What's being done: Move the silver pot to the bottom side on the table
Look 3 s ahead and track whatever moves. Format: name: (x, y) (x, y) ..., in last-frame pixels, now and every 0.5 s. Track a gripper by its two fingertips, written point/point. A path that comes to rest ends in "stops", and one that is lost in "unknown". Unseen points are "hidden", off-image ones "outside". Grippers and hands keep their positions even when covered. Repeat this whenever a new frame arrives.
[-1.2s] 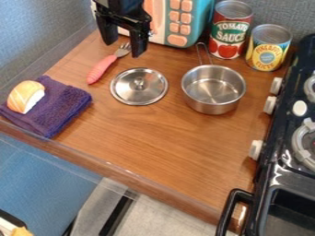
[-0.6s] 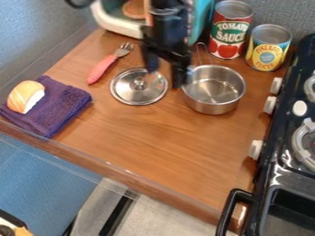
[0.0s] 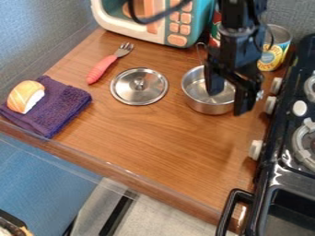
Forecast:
silver pot with wire handle: (213, 88) (213, 88) (216, 93) (219, 94) (189, 104) (180, 121) (172, 138)
black robot gripper: (214, 94)/(241, 114) (220, 107)/(242, 127) (228, 109)/(235, 117) (234, 104)/(240, 110) (208, 114)/(214, 120) (201, 137)/(208, 143) (193, 160)/(201, 167)

